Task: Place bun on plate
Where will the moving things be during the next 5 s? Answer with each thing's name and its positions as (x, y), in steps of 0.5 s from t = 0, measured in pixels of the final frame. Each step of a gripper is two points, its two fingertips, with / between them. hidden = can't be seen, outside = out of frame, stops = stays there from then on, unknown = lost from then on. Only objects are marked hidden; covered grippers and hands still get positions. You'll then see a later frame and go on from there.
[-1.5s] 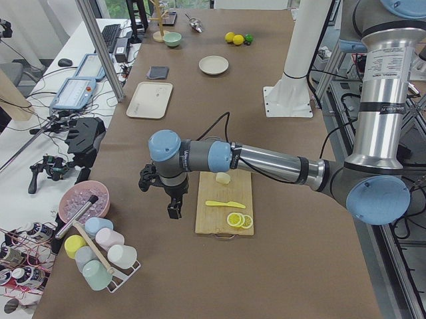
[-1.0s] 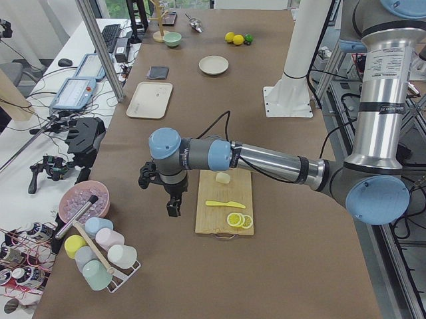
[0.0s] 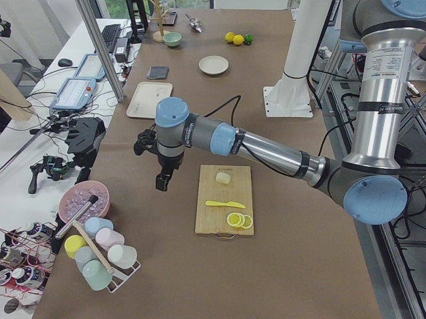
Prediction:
cream round plate: (214, 65) (214, 65) (214, 65) (214, 65) (214, 65) (214, 65) (215, 67) (216, 72) (215, 83) (215, 94) (215, 102)
robot's left gripper: (161, 189)/(173, 170) (153, 183)/(167, 165) (155, 184)/(168, 165) (157, 182)/(168, 162) stops
robot's right gripper: outside outside (203, 6)/(203, 1) (208, 33)/(208, 29) (213, 54)/(213, 50) (215, 60)/(215, 57) (216, 61)/(216, 61) (214, 62)/(214, 62) (210, 74)/(211, 74) (218, 89)/(218, 89) (219, 96)/(219, 96)

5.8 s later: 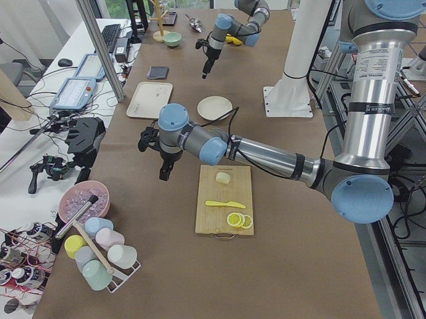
pale bun: (223, 177) (223, 177) (223, 177) (223, 177) (225, 176) (223, 170) (221, 164) hidden hidden hidden (212, 106)
robot's left gripper: (170, 177)/(177, 158) (195, 185)/(199, 166) (209, 183)/(212, 166) (215, 182)/(219, 167) (218, 181)/(221, 172) (219, 175)/(219, 173) (212, 154)/(213, 152) (204, 121)/(204, 120) (206, 106)/(206, 105) (208, 107)/(209, 103) (209, 108)/(210, 93)
robot's right gripper: (200, 73)/(204, 68) (190, 38)/(192, 33) (196, 17)/(196, 12) (203, 10)/(202, 6) (203, 10)/(203, 5) (203, 10)/(202, 5) (203, 10)/(202, 5) (204, 10)/(204, 5) (208, 10)/(208, 6) (211, 11)/(211, 6) (212, 12)/(212, 7)

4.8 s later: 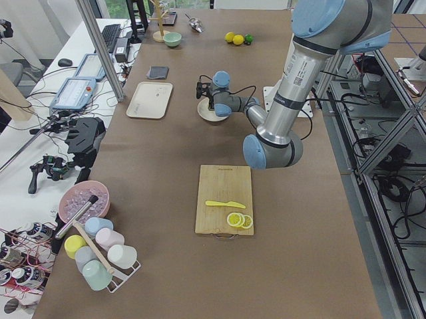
robot's left gripper: (209, 108)/(210, 97) (205, 106)/(206, 92) (189, 114)/(190, 100) (163, 139)/(169, 124) (155, 195)/(166, 175) (180, 242)/(188, 217) (188, 257)/(197, 232) (192, 257)/(197, 231) (202, 259)/(203, 233) (199, 254)/(201, 228) (198, 252)/(200, 225)
robot's right gripper: (212, 11)/(212, 7) (213, 12)/(213, 7) (218, 11)/(219, 6) (220, 9)/(222, 4) stops

